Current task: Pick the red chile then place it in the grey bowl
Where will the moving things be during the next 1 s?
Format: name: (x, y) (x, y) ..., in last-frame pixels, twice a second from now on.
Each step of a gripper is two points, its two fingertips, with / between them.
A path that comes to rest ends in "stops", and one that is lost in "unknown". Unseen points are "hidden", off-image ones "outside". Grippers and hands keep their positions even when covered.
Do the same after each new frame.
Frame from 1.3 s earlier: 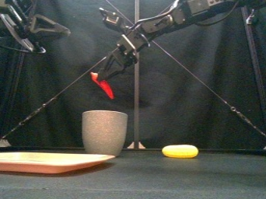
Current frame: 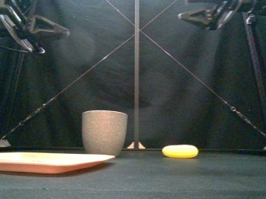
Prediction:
right gripper: (179, 16)/(186, 1) (208, 24)/(218, 7) (212, 28)/(223, 11)

